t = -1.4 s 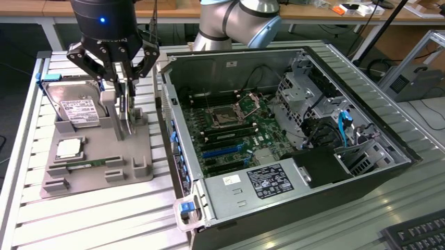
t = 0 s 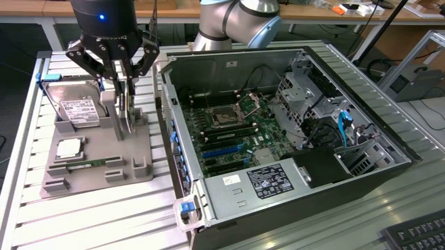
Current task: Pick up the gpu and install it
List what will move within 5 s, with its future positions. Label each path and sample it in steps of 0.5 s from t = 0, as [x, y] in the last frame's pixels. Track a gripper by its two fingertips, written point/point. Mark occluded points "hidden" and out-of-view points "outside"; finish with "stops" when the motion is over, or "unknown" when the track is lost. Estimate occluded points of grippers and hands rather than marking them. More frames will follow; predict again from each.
graphics card: [125, 100] [125, 99] [125, 98] [124, 98] [124, 96] [124, 94] [124, 92] stops
gripper: [131, 91]/[121, 92] [130, 90]/[120, 91] [130, 90]/[120, 91] [130, 89]/[120, 90] [130, 88]/[120, 89] [129, 86]/[119, 86] [129, 84]/[119, 85] stops

